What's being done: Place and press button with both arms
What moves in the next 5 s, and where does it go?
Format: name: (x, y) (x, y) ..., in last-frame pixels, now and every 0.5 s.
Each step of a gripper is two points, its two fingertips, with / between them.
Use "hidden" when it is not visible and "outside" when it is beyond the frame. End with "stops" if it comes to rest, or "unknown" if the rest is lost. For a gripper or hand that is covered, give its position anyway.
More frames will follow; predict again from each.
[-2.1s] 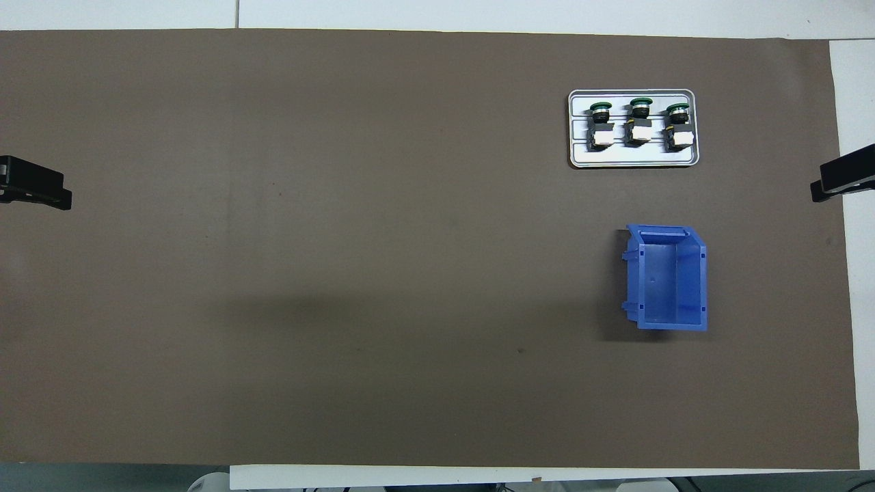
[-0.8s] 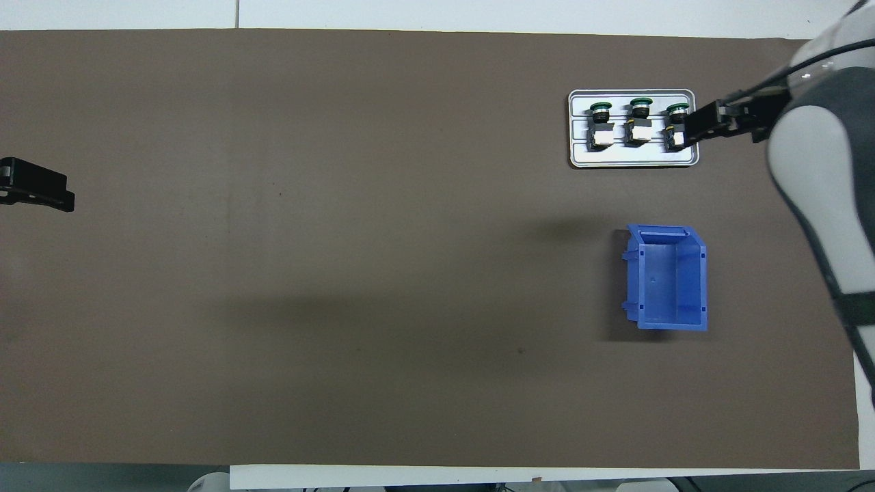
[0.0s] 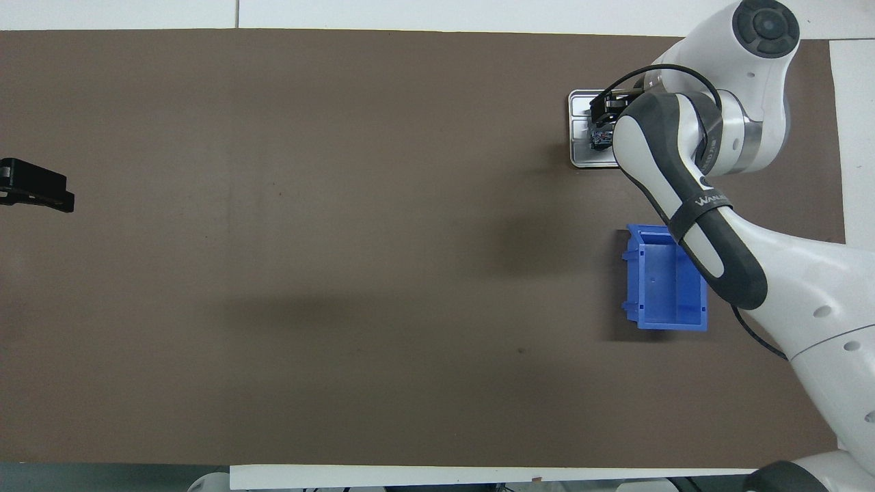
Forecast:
green push button: (600, 126) (600, 126) (600, 126) hidden hidden hidden hidden hidden hidden hidden (417, 249)
robot's right gripper: (644, 119)/(602, 120) (622, 121)/(583, 124) (618, 127)/(583, 131) (610, 134)/(590, 137) (553, 147)/(531, 144) (435, 218)/(415, 206) (413, 250)/(403, 230) (404, 259)/(401, 238) (409, 259)/(406, 236) (454, 223)/(432, 170) (559, 195)/(516, 150)

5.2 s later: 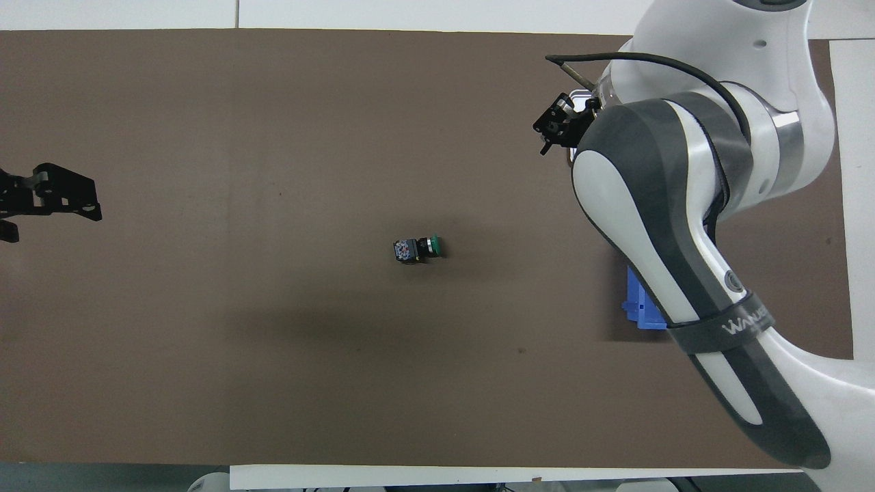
robot's left gripper: (89, 211)/(11, 232) (149, 211)/(78, 248) (206, 206)/(149, 252) (234, 201)/(184, 251) (301, 191)/(272, 246) (375, 205)/(368, 259) (399, 212)/(400, 261) (419, 222)/(422, 269) (420, 218)/(425, 264) (421, 225)/(425, 263) (425, 238)/(427, 253)
robot's right gripper: (559, 195)/(516, 150) (559, 195)/(516, 150) (651, 187)/(596, 151) (787, 208)/(725, 184) outside/(803, 180) outside/(808, 181) outside/(815, 186) outside/(813, 192) outside/(805, 195) stops

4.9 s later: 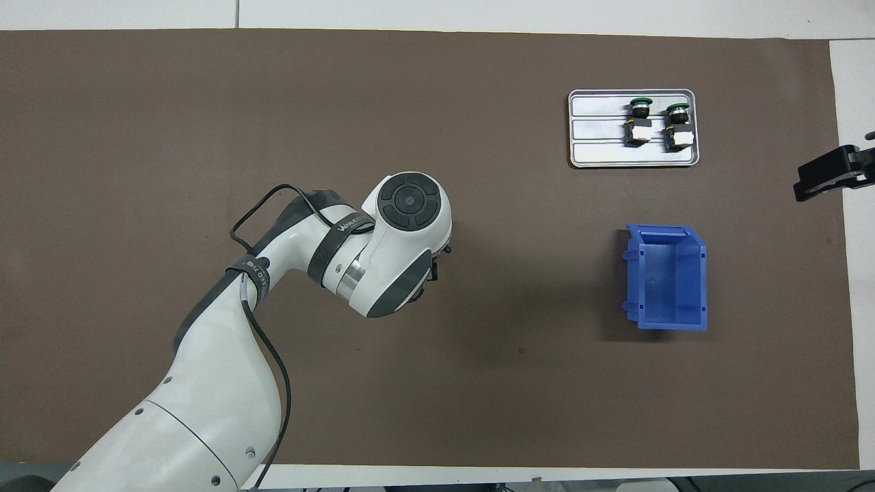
green push button: hidden hidden (384, 202) (379, 203) (369, 204) (359, 205) (358, 207) (354, 216) (356, 224) stops
robot's left gripper: (425, 237)/(427, 253) (420, 225)/(422, 241) (384, 192)/(387, 210) (381, 189)/(382, 208) (373, 194)/(375, 212) (362, 192)/(366, 210) (359, 194)/(365, 211) (353, 203)/(358, 220) (361, 214)/(365, 231) stops

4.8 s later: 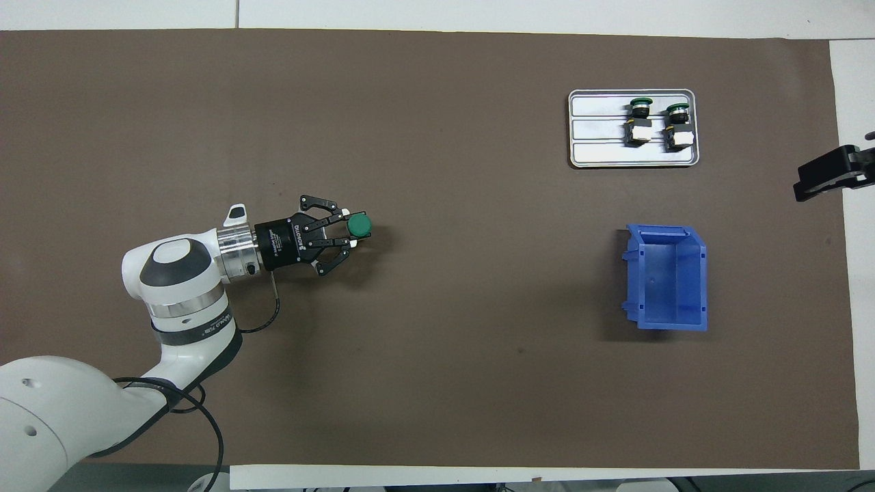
robot's left gripper: (360, 212)/(364, 229) (360, 212)/(364, 229) (361, 213)/(365, 229) (357, 210)/(361, 227) (346, 197)/(359, 241) (341, 188)/(356, 237) (324, 181)/(333, 235) (308, 178)/(301, 234) (282, 176)/(253, 225) (291, 181)/(247, 219) (320, 209)/(292, 225)

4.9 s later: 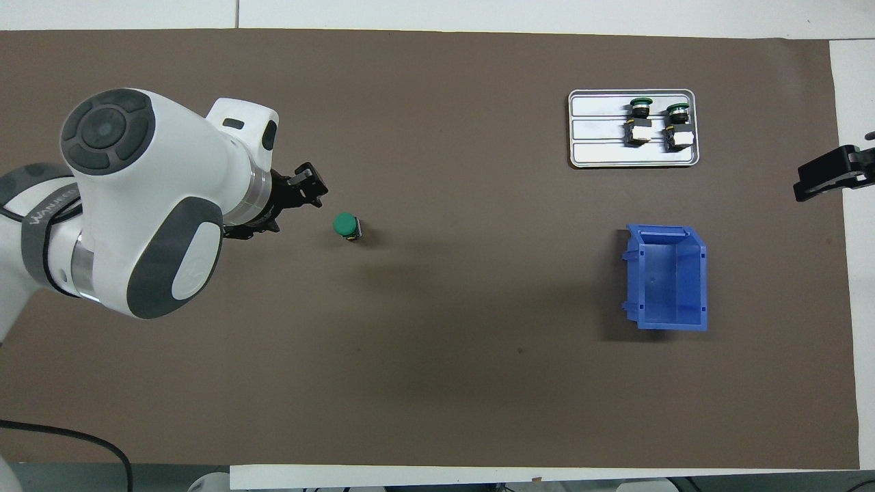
robot's left gripper: (314, 198)/(272, 223) (335, 222)/(333, 223) (338, 215)/(338, 216) (341, 218)/(341, 218) (342, 219)/(341, 220) (342, 218)/(342, 219) (333, 203)/(325, 206) (278, 169)/(228, 192) (168, 189)/(100, 206) (85, 205)/(4, 222) (66, 214)/outside

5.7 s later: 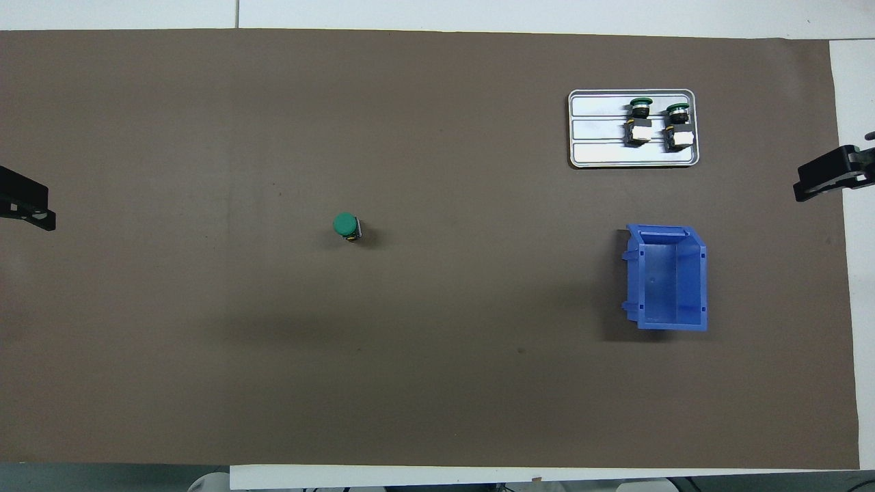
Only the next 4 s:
robot's right gripper: outside/(805, 195) outside/(805, 195) outside/(805, 195) (735, 170)/(665, 183) (458, 188)/(392, 187) (374, 202)/(320, 198) (362, 221)/(312, 223) (363, 216)/(333, 220) (378, 199)/(359, 202)

